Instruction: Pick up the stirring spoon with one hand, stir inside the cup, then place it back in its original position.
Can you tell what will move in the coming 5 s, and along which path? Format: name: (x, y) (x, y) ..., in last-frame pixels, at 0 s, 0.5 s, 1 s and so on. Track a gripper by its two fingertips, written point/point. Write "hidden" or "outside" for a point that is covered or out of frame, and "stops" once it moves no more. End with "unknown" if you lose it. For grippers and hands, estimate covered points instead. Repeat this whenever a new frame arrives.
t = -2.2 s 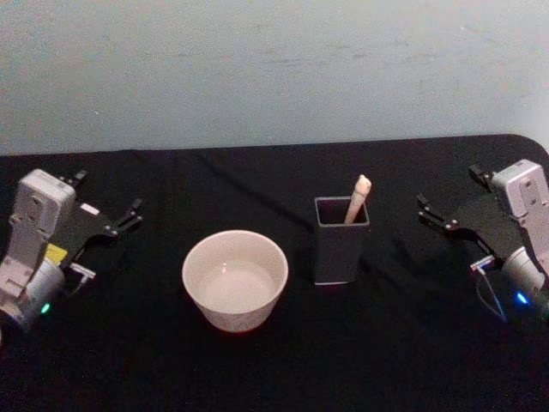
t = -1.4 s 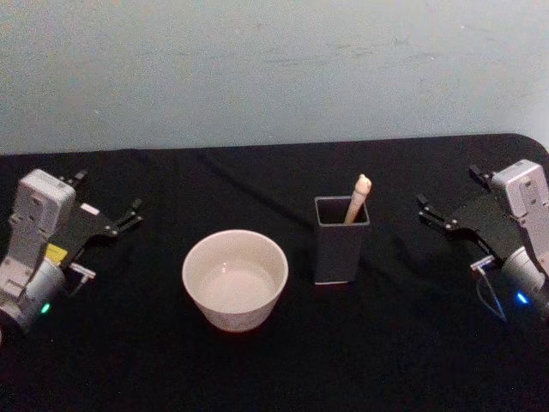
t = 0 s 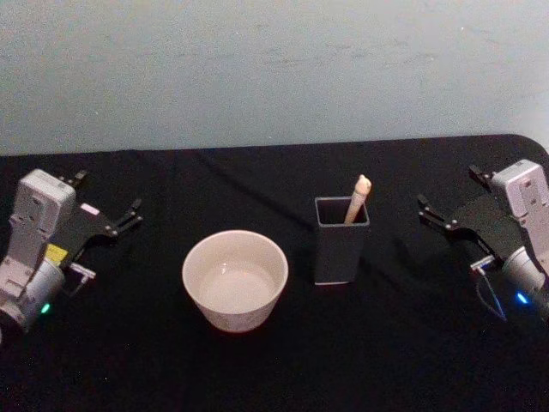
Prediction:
metal spoon with cream handle: (348, 221) (348, 221) (348, 221) (348, 221) (349, 221) (350, 221) (351, 220) (353, 203) (354, 181) (339, 159) (308, 149)
robot's right gripper: (424, 199)/(474, 172) (409, 197)/(458, 172) (365, 210)/(409, 187) (343, 195)/(385, 175) (337, 190)/(379, 171) (340, 187)/(374, 172) (351, 183)/(366, 176) (352, 180)/(361, 176) (355, 146)/(365, 141) (361, 90)/(372, 85) (311, 96)/(320, 90)

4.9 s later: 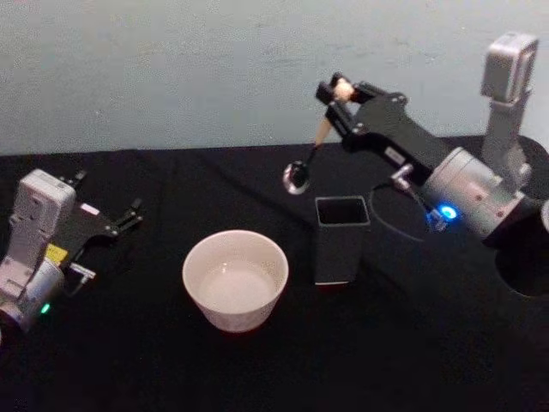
metal spoon with cream handle: (319, 140) (266, 185) (251, 229) (238, 245) (241, 241) (261, 245) (258, 263) (234, 258) (234, 238) (242, 236) (239, 249)
robot's right gripper: (322, 90)/(332, 84) (262, 140)/(270, 132) (242, 188)/(250, 179) (227, 206)/(235, 196) (229, 201)/(237, 191) (253, 205)/(261, 196) (248, 229)/(255, 219) (220, 218)/(228, 209) (225, 196)/(233, 187) (236, 193)/(244, 184) (259, 202)/(267, 192)

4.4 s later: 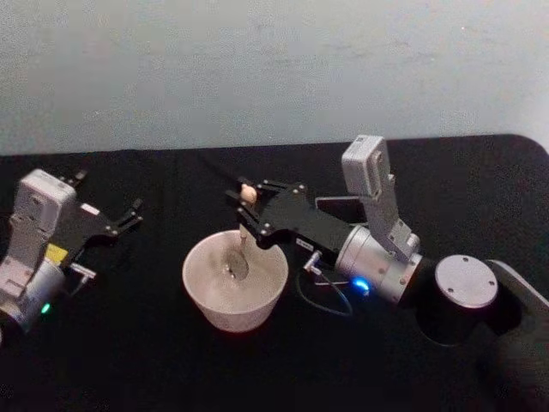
metal spoon with cream handle: (243, 233) (239, 247) (236, 260) (228, 258) (234, 233) (251, 230) (262, 247) (237, 262) (233, 239) (239, 227) (256, 236)
robot's right gripper: (233, 194)/(241, 186) (256, 197)/(264, 188) (244, 229)/(252, 219) (213, 219)/(220, 209) (224, 191)/(232, 182) (242, 187)/(251, 178) (255, 214)/(263, 205) (220, 225)/(228, 216) (212, 196)/(220, 187) (227, 186)/(236, 177) (249, 194)/(257, 186)

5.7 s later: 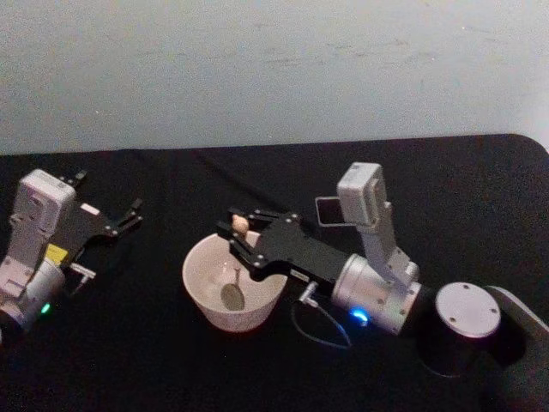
metal spoon with cream handle: (236, 264) (223, 239) (233, 232) (246, 217) (294, 163) (342, 149) (354, 169) (350, 193) (346, 212) (345, 222) (345, 224)
robot's right gripper: (223, 225)/(231, 216) (210, 198)/(219, 189) (224, 191)/(233, 183) (236, 176)/(245, 167) (294, 104)/(304, 96) (351, 97)/(361, 90) (366, 121)/(376, 114) (357, 146)/(367, 140) (347, 170)/(356, 166) (348, 179)/(357, 175) (347, 182)/(356, 177)

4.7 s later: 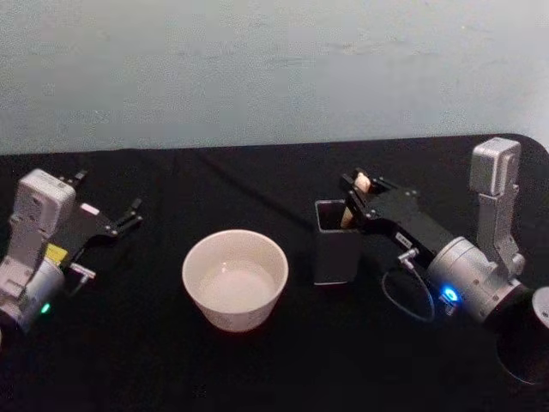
robot's right gripper: (347, 181)/(357, 176) (347, 182)/(356, 177) (337, 183)/(363, 172) (329, 188)/(372, 169) (391, 111)/(443, 99) (395, 188)/(444, 175) (390, 203)/(437, 189) stops

